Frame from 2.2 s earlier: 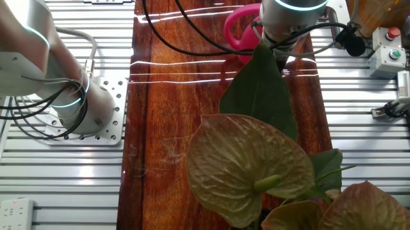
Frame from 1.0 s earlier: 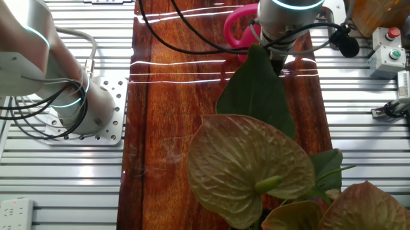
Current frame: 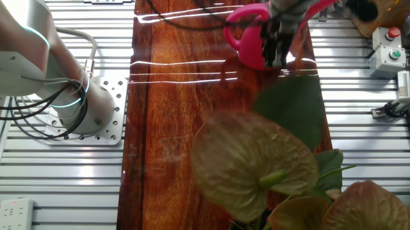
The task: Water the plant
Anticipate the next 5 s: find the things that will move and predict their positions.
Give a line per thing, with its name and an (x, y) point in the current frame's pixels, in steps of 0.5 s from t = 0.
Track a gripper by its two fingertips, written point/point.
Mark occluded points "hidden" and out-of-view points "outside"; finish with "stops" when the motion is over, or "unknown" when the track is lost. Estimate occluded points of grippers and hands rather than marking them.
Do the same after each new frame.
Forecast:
black robot gripper: (268, 65)/(279, 65) (274, 54)/(286, 52) (273, 54)/(285, 53) (273, 54)/(284, 53) (274, 54)/(285, 52) (274, 54)/(284, 52) (274, 54)/(286, 52) (274, 54)/(291, 51) (268, 51)/(286, 47) (263, 21)/(278, 14) outside

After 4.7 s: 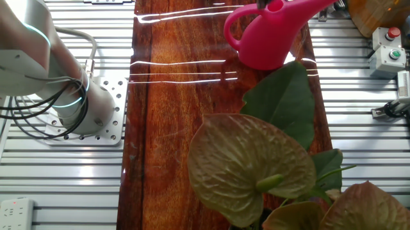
black robot gripper: (261, 8)/(274, 1) outside outside outside (267, 5)/(277, 0) (270, 2)/(280, 0) (270, 4)/(279, 1) (271, 5)/(278, 3) (270, 4)/(276, 3) stops

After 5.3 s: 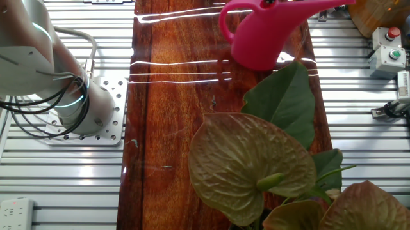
pink watering can: (265, 33) (263, 35) (263, 42) (269, 50) (270, 61) (271, 73) (272, 78) stops
black robot gripper: (266, 4)/(272, 3) (266, 7)/(272, 5) (265, 15)/(273, 13) (274, 24)/(282, 21) (274, 36)/(283, 34) (274, 49)/(285, 46) (274, 55)/(286, 52) (276, 55)/(287, 53) (277, 55)/(289, 53) (280, 53)/(291, 51) (285, 49)/(295, 48)

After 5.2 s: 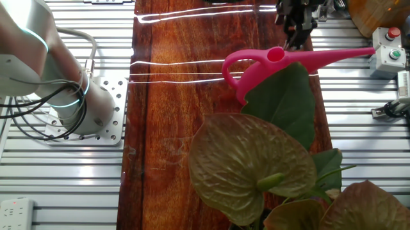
black robot gripper: (286, 48)/(297, 47) (284, 48)/(295, 47) (283, 47)/(293, 47) (282, 45)/(292, 45) (281, 43)/(291, 43) (281, 42)/(290, 42) (281, 38)/(288, 39) (277, 38)/(284, 40) (279, 33)/(286, 33) (278, 33)/(285, 33) (278, 41)/(285, 42)

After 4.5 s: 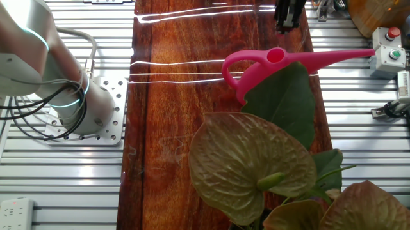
pink watering can: (274, 79) (274, 79) (274, 79) (274, 79) (273, 77) (272, 75) (271, 74) (269, 74) (268, 78) (268, 85) (267, 93)
black robot gripper: (278, 33)/(285, 33) (278, 41)/(285, 42) (276, 47)/(283, 47) (274, 51)/(280, 52) (273, 49)/(279, 49) (272, 46)/(279, 47) (271, 44)/(278, 45) (270, 43)/(277, 44) (269, 48)/(276, 48) (269, 56)/(276, 57) (269, 66)/(276, 66)

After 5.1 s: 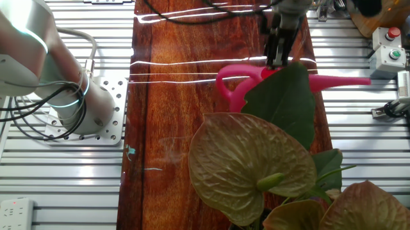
pink watering can: (267, 95) (266, 104) (266, 105) (267, 112) (268, 120) (270, 131) (272, 138) (273, 139) (273, 136) stops
black robot gripper: (268, 69)/(275, 70) (266, 79)/(274, 80) (267, 80)/(274, 80) (267, 88)/(274, 89) (268, 98)/(275, 99) (270, 111)/(277, 112) (271, 119)/(278, 120) (272, 121)/(279, 121) (275, 110)/(285, 111) (279, 114)/(289, 114) (279, 116)/(290, 116)

